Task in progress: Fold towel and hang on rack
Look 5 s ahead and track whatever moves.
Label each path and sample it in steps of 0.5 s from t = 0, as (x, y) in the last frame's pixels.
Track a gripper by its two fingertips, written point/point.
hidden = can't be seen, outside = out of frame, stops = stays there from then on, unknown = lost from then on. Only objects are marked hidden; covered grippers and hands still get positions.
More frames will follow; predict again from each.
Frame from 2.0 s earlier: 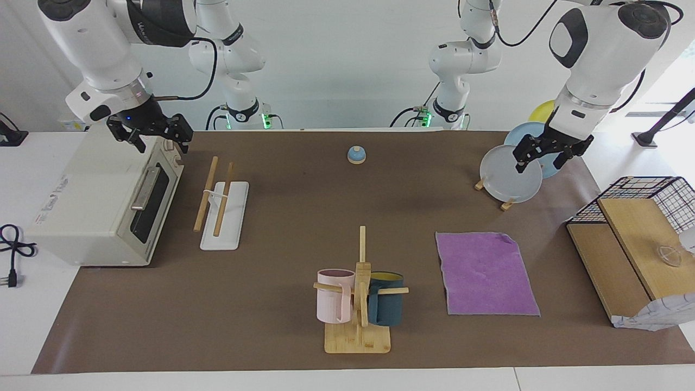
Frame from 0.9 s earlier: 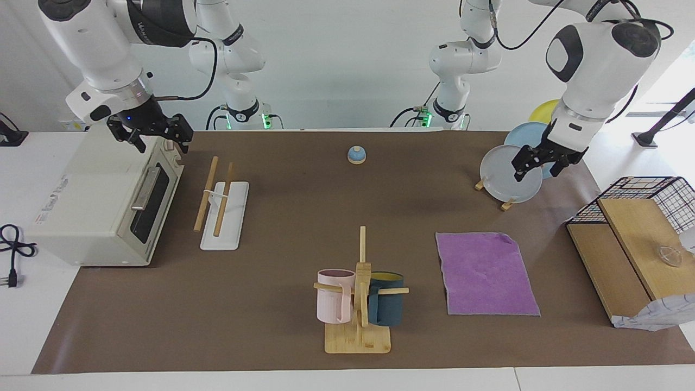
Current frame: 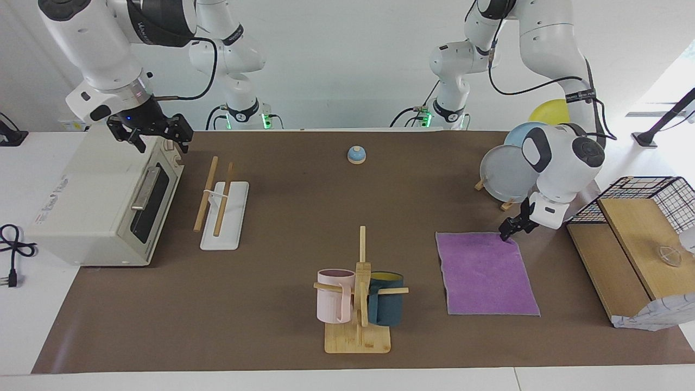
purple and grey towel: (486, 274) (486, 274) (486, 274) (486, 274) (487, 274) (488, 274) (483, 275) (456, 266) (447, 261) stops
robot's left gripper: (505, 239)/(528, 231) (503, 240)/(521, 234) (503, 239)/(513, 234) (507, 237)/(509, 236) (507, 237)/(508, 237) (512, 236)/(512, 236) (491, 233)/(491, 233) (422, 222)/(423, 223) (421, 221)/(446, 225) (446, 231)/(471, 229) (443, 240)/(465, 238)

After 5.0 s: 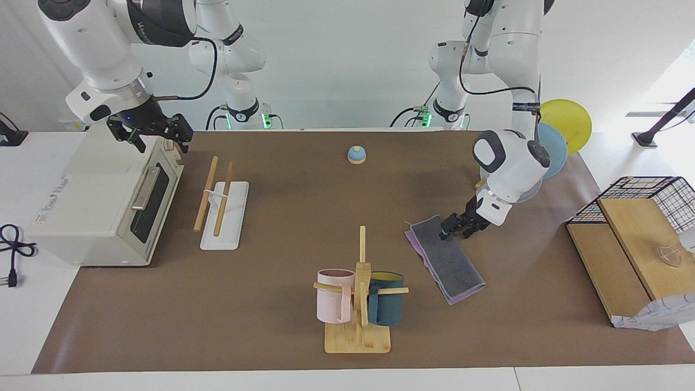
purple and grey towel: (445, 260) (445, 260) (445, 260) (445, 260) (445, 260) (447, 257) (450, 246) (438, 224) (416, 207) (398, 200) (395, 199)
robot's left gripper: (444, 239)/(465, 237) (441, 242)/(461, 240) (439, 242)/(457, 240) (439, 242)/(452, 241) (442, 242)/(443, 241) (442, 242)/(443, 241) (448, 232)/(449, 231) (447, 220)/(447, 218) (433, 202)/(432, 200) (410, 192)/(409, 190) (408, 192)/(406, 189)
robot's right gripper: (145, 150)/(184, 150) (145, 150)/(184, 150) (145, 150)/(184, 150) (145, 150)/(184, 150) (145, 150)/(184, 150) (143, 150)/(183, 150) (183, 153)/(218, 152) (271, 158)/(296, 161) (340, 177)/(347, 191) (374, 177)/(382, 190) (379, 179)/(386, 191)

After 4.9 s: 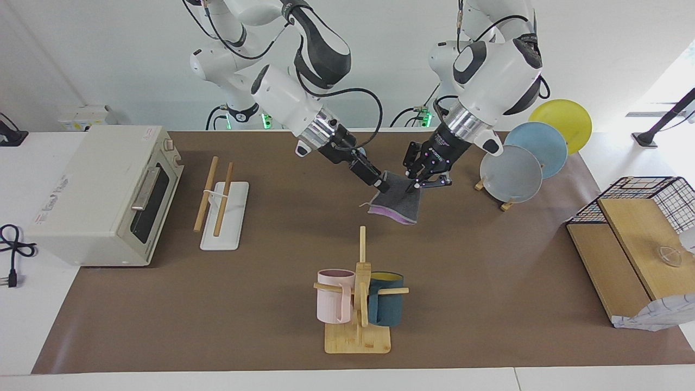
purple and grey towel: (395, 199) (394, 198) (394, 198) (381, 204) (354, 208) (305, 197) (256, 184) (218, 183) (210, 181) (206, 180) (219, 185)
robot's left gripper: (409, 192)/(407, 189) (408, 192)/(406, 189) (407, 192)/(406, 189) (412, 197)/(398, 179) (435, 205)/(418, 179) (480, 209)/(472, 186) (516, 208)/(520, 191) (521, 193)/(544, 183) (517, 175)/(549, 170) (505, 168)/(538, 164) (509, 160)/(544, 156)
robot's right gripper: (378, 177)/(386, 190) (386, 188)/(390, 194) (389, 191)/(389, 192) (388, 192)/(389, 192) (362, 195)/(363, 195) (298, 172)/(299, 173) (256, 163)/(257, 163) (203, 168)/(204, 168) (182, 167)/(183, 167) (177, 165)/(178, 165) (168, 166)/(182, 164)

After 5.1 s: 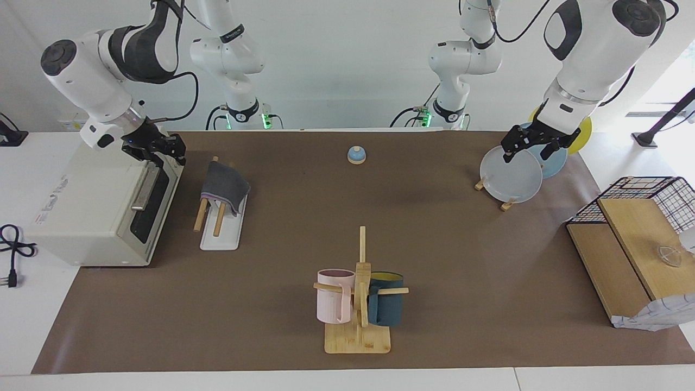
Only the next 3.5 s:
robot's right gripper: (162, 165)/(182, 163) (145, 161)/(181, 156) (150, 142)/(189, 139) (152, 146)/(191, 143) (148, 148)/(188, 146) (147, 148)/(186, 147) stops

